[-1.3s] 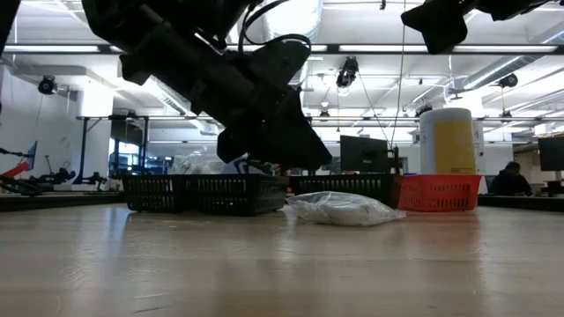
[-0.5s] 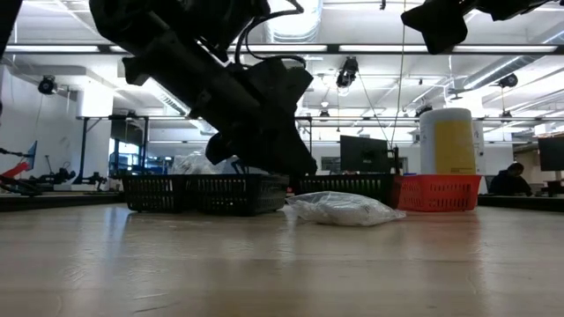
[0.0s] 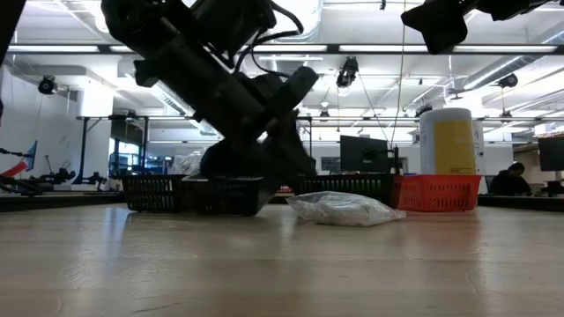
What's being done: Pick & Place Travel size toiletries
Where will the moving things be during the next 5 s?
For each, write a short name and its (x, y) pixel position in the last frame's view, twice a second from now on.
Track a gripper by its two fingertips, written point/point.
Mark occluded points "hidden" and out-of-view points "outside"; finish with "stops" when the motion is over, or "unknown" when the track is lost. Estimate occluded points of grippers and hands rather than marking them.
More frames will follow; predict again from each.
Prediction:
clear plastic vanity pack bag: (344, 209) (343, 209) (343, 209) (343, 209) (341, 209) (337, 212) (330, 217) stops
robot's left gripper: (300, 181)/(312, 174) (288, 186)/(301, 179) (298, 153)/(313, 148) (302, 170)/(319, 171) (313, 192)/(331, 192) (307, 212)/(327, 211) (268, 216)/(292, 211) (250, 212)/(275, 208) (253, 190)/(274, 189) (272, 187)/(290, 186) (266, 208)/(285, 208)

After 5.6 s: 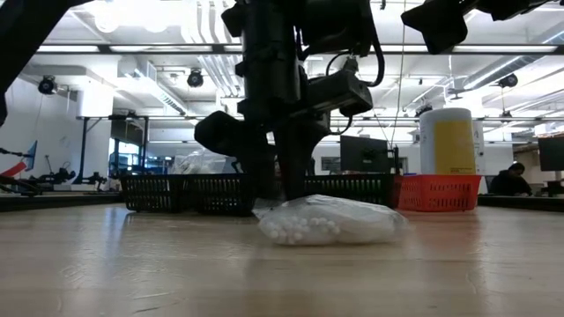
clear plastic vanity pack bag: (331, 221) (333, 222) (333, 222) (333, 222) (333, 222) (333, 222) (333, 222) (338, 222) (346, 222) stops
robot's left gripper: (269, 209)/(290, 206) (265, 188)/(287, 184) (263, 192)/(286, 189) (235, 163)/(261, 156) (225, 199)/(249, 165) (203, 226)/(240, 187) (215, 219)/(262, 168) (251, 230)/(302, 175) (274, 240)/(323, 187) (269, 240)/(317, 192) (273, 234)/(314, 196)

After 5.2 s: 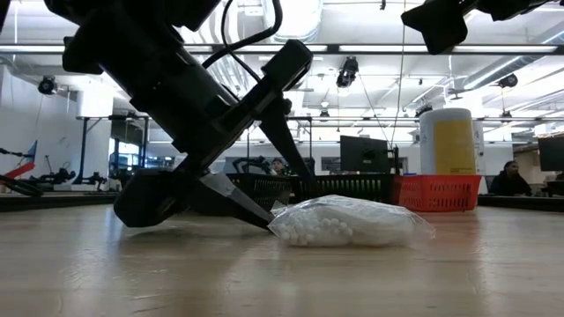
clear plastic vanity pack bag: (348, 222) (348, 222) (348, 222) (348, 222) (341, 222) (329, 222) (310, 208) (283, 177) (247, 155) (222, 155) (210, 151)
robot's left gripper: (276, 232)/(312, 198) (279, 228)/(310, 199) (281, 227)/(306, 205) (283, 227)/(308, 205) (286, 224)/(296, 215) (288, 222)/(294, 217) (291, 166)/(292, 165) (281, 136)/(281, 136) (229, 104)/(229, 104) (212, 113)/(212, 113) (213, 109)/(213, 109)

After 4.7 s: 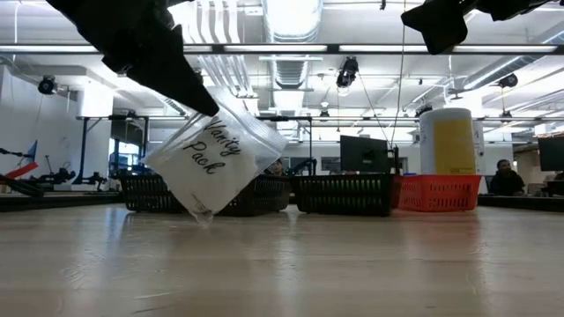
clear plastic vanity pack bag: (214, 155) (208, 148) (182, 104) (170, 109) (170, 136) (174, 147) (179, 154) (178, 160) (177, 166) stops
robot's left gripper: (215, 110)/(215, 110) (209, 104)/(209, 104) (173, 54)/(173, 54) (165, 77)/(165, 77) (170, 106)/(170, 106) (169, 120)/(169, 120) (180, 124)/(180, 124) (177, 139)/(177, 139) (173, 146)/(173, 145) stops

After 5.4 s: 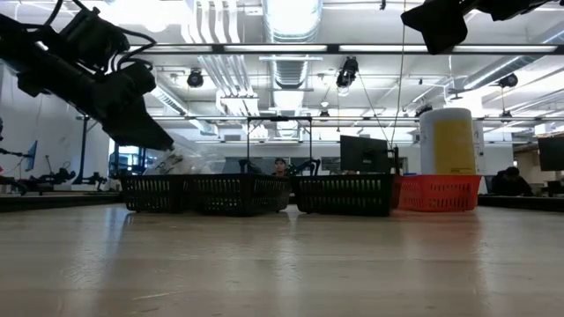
robot's left gripper: (172, 145)/(172, 139) (170, 134)/(169, 128) (152, 107)/(148, 95) (132, 112)/(124, 101) (138, 104)/(127, 95) (144, 86)/(131, 74) stops
robot's right gripper: outside/(404, 20) outside/(404, 20) outside/(404, 20) outside/(404, 20) outside/(404, 20) outside/(404, 20) outside/(404, 20) outside/(400, 25) outside outside/(437, 14) outside/(455, 31)

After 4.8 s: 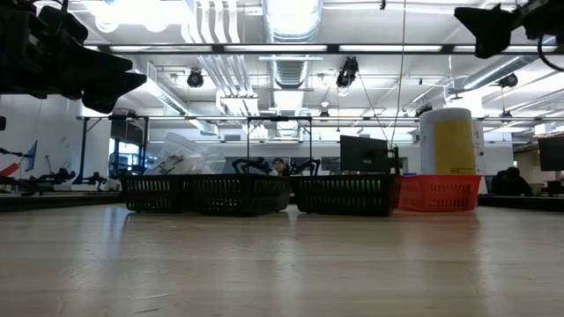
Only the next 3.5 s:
robot's right gripper: outside/(452, 12) (482, 43)/(446, 76) stops

